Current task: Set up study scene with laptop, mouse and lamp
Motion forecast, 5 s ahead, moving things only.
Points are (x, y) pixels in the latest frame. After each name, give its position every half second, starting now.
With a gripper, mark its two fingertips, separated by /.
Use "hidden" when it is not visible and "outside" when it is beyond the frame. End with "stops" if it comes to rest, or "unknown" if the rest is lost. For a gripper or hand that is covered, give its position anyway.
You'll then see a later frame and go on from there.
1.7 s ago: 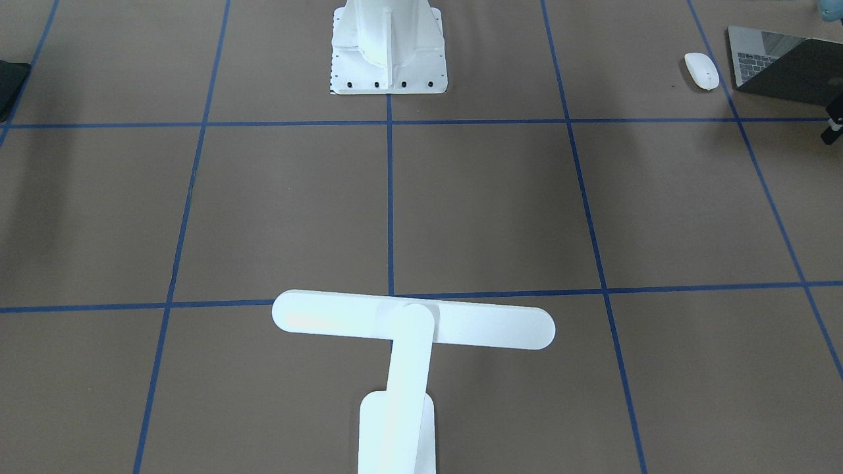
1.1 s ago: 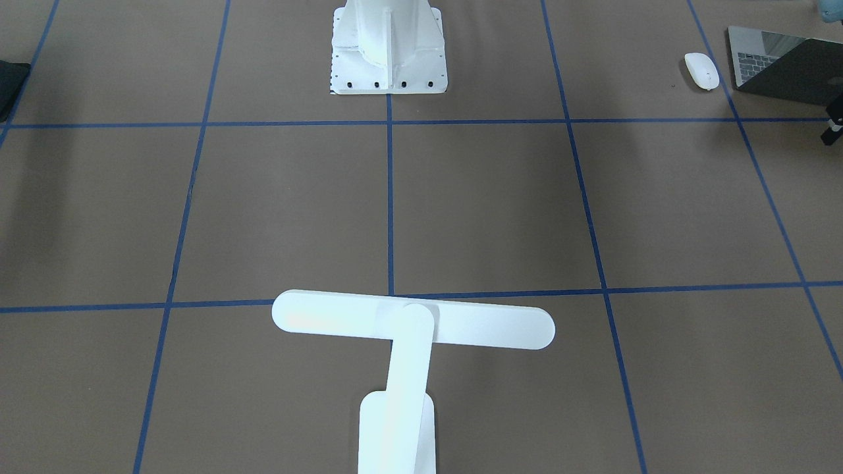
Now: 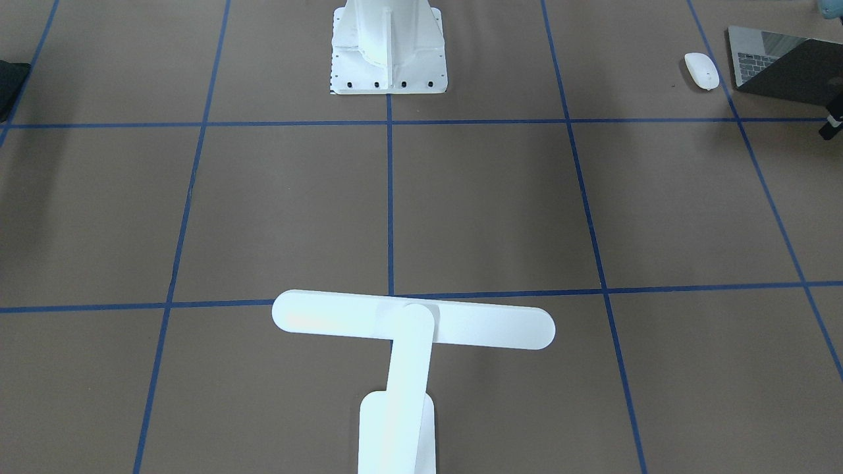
robot's left gripper: outside/(825, 137) outside/(826, 117) outside outside outside outside outside outside outside outside outside

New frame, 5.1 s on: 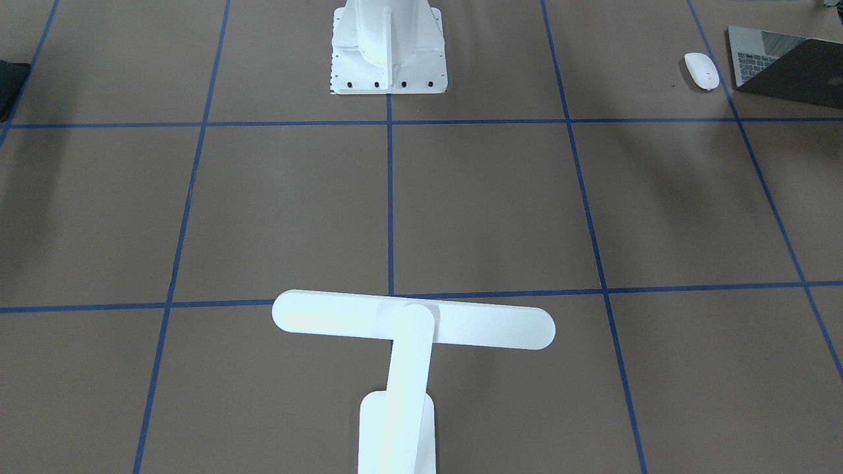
grey laptop: (796, 67) (808, 77) (816, 83) (825, 89) (820, 103) (725, 161) (622, 175) (525, 190) (474, 207) (423, 224) (390, 237)
robot's left gripper: outside outside outside outside outside (779, 133)/(779, 136) (598, 151)/(598, 154) (478, 181)/(478, 185) (407, 194)/(408, 198) (392, 225)/(392, 228) (391, 251)/(391, 254)

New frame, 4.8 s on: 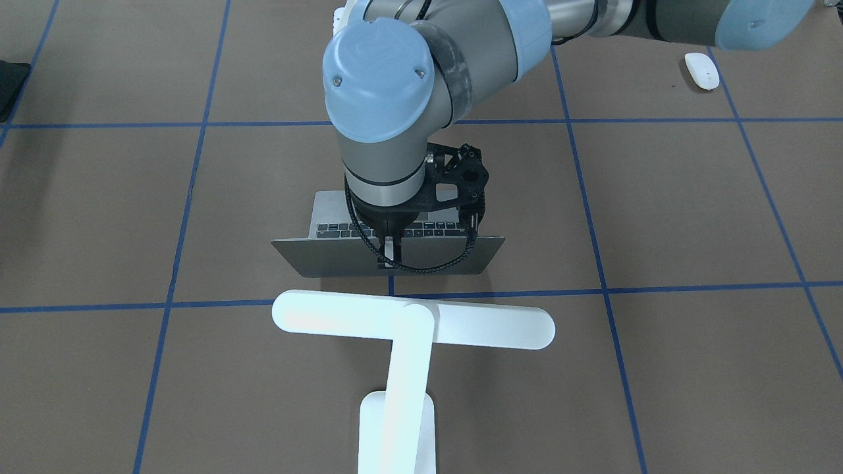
grey laptop: (389, 236) (392, 240) (395, 245) stops
robot's left gripper: (392, 244)/(392, 247) (392, 258)/(392, 261) (398, 262)/(398, 265) (405, 268)/(404, 272) (409, 252)/(408, 289) (442, 202)/(441, 241) (520, 141)/(513, 174) (636, 156)/(606, 182) (753, 159)/(701, 172) (787, 140)/(736, 141) (788, 132)/(736, 131)

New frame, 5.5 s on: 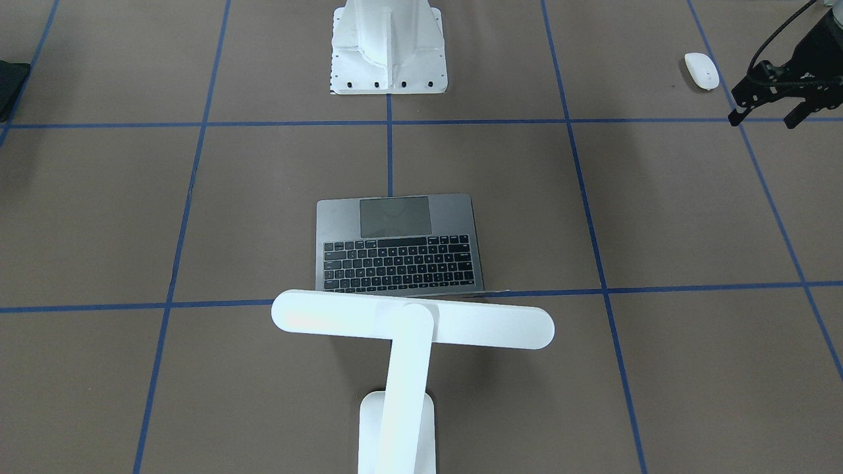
robot's left gripper: (785, 124)/(733, 121) (784, 117)/(731, 115) (782, 111)/(729, 108) (781, 105)/(728, 102) stops

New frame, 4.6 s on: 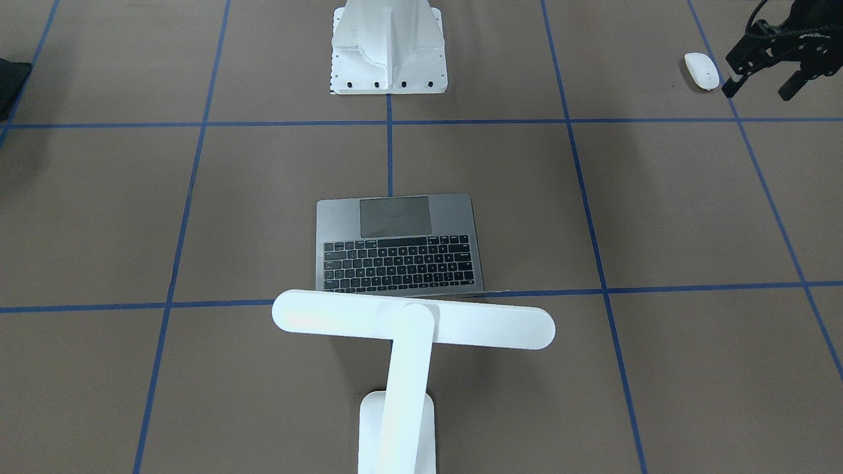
robot's left gripper: (781, 98)/(728, 95) (781, 99)/(728, 96) (778, 97)/(727, 97) (776, 94)/(726, 94) (776, 92)/(725, 91) (776, 91)/(725, 91) (775, 89)/(724, 88) (774, 84)/(723, 84) (773, 78)/(722, 76) (773, 72)/(722, 70) (772, 68)/(721, 66)

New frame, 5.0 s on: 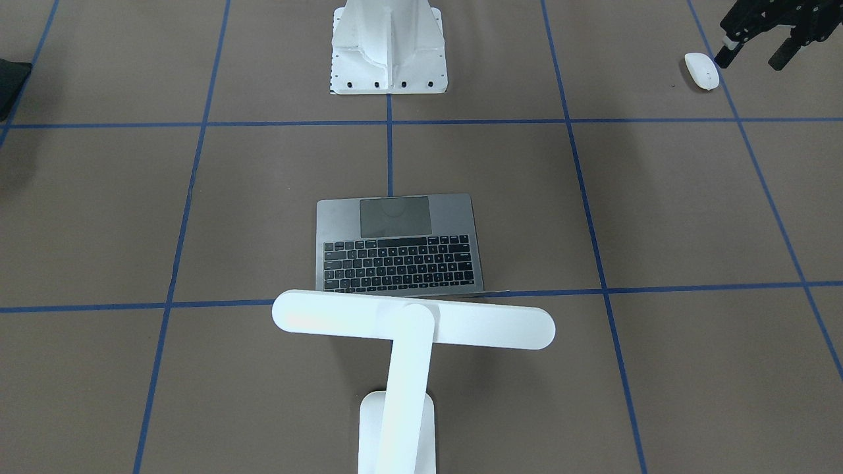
black mouse pad: (8, 86) (9, 84) (9, 83) (9, 83) (9, 83) (9, 83) (9, 83) (9, 84) (12, 97) (14, 110) (16, 118)
robot's right gripper: outside outside outside outside outside outside outside outside outside outside (5, 98)/(5, 98)

